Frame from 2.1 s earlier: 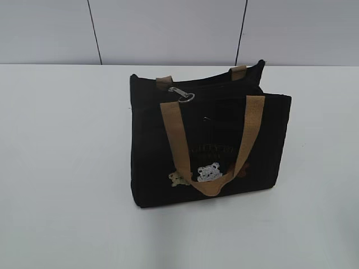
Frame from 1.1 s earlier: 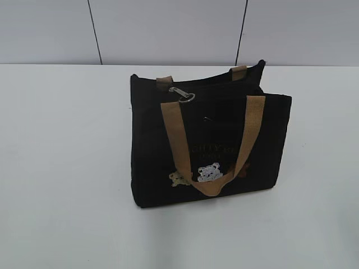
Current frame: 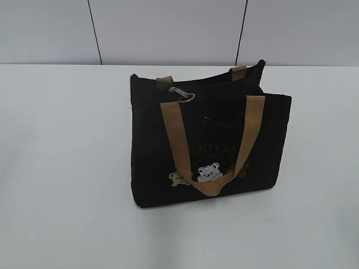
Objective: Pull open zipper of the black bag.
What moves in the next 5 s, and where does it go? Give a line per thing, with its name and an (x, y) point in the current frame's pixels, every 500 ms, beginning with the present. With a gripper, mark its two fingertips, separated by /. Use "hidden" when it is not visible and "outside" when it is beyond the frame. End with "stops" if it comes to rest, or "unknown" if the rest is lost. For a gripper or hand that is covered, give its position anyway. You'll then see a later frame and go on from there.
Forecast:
robot's left gripper: outside outside (7, 59)/(35, 66) (104, 79)/(113, 96) (140, 83)/(143, 99) (147, 97)/(148, 104) (148, 96)/(149, 97) stops
robot's right gripper: outside outside outside outside outside outside outside outside outside outside (299, 75)/(309, 51)

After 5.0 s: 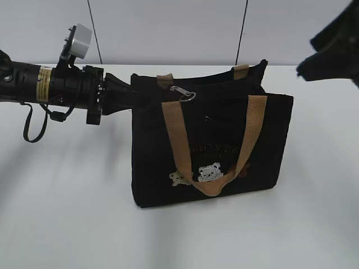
robot's right gripper: (310, 74)/(321, 51) (208, 87)/(210, 59) (190, 109)/(189, 82) (187, 104)/(186, 88) (187, 102)/(186, 90) (187, 96)/(187, 96) (197, 86)/(197, 86) (207, 73)/(207, 73) (190, 101)/(191, 89) (182, 95)/(184, 82) (185, 104)/(187, 92)

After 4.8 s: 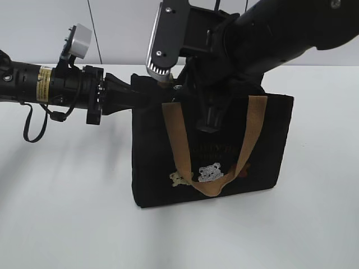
robot's right gripper: (181, 98)/(183, 85) (182, 109)/(182, 96) (173, 118)/(172, 106) (176, 104)/(176, 104) (179, 91)/(179, 91) (174, 104)/(174, 95) (176, 107)/(175, 93) (174, 99)/(174, 85) (184, 112)/(183, 98) (179, 119)/(178, 105) (182, 123)/(180, 109)

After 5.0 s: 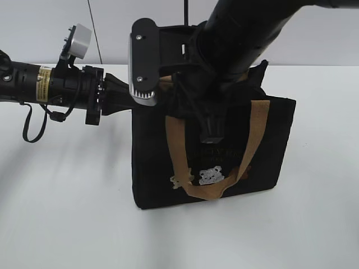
silver zipper pull with ring: hidden hidden (182, 97) (183, 97) (183, 97) (186, 97) (191, 94) (202, 89) (245, 80) (267, 77) (265, 79)
robot's right gripper: (182, 123)/(180, 109) (180, 123)/(178, 111) (181, 106)/(181, 106) (198, 97)/(202, 85) (178, 92)/(190, 81) (174, 101)/(187, 91) (188, 94)/(188, 94) (200, 81)/(200, 81) (246, 72)/(246, 72) (270, 68)/(270, 68) (249, 73)/(264, 68)

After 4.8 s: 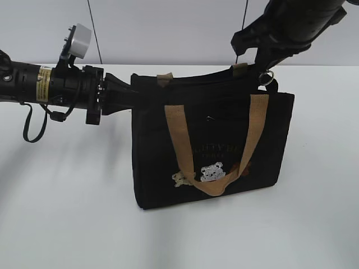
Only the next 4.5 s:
silver zipper pull with ring: (266, 77) (263, 82) (260, 86) stops
robot's left gripper: (149, 99)/(149, 100) (147, 83)/(150, 90) (111, 47)/(122, 56) outside/(8, 20) outside/(20, 104) outside outside stops
robot's right gripper: (260, 69)/(261, 69) (245, 77)/(270, 68) (258, 48)/(285, 40) (282, 52)/(311, 42) (324, 42)/(355, 38) outside outside outside stops

